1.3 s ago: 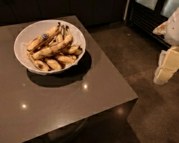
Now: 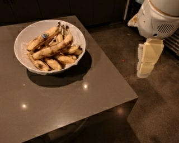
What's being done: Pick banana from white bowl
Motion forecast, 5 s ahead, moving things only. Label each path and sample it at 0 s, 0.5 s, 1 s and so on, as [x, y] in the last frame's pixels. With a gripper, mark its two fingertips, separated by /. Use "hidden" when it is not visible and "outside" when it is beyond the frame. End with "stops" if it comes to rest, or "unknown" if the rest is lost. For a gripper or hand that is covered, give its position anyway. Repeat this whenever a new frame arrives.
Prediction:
robot gripper: [141, 76]/[128, 25] [131, 69]/[119, 20] [113, 56]/[100, 11] [100, 52]/[86, 8] [93, 50]/[79, 8] [86, 48]/[72, 11] [81, 47]/[67, 13] [77, 48]/[61, 18] [73, 49]/[56, 24] [70, 52]/[53, 30] [67, 54]/[50, 36]

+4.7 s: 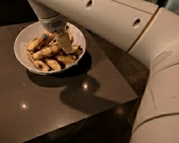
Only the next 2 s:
spotted yellow banana: [55, 48] [55, 48] [55, 48] [56, 49] [61, 50]
robot gripper: [69, 53]/[51, 33] [67, 55]/[49, 37] [64, 56]/[51, 41] [63, 54]/[56, 45] [68, 54]/[60, 46]

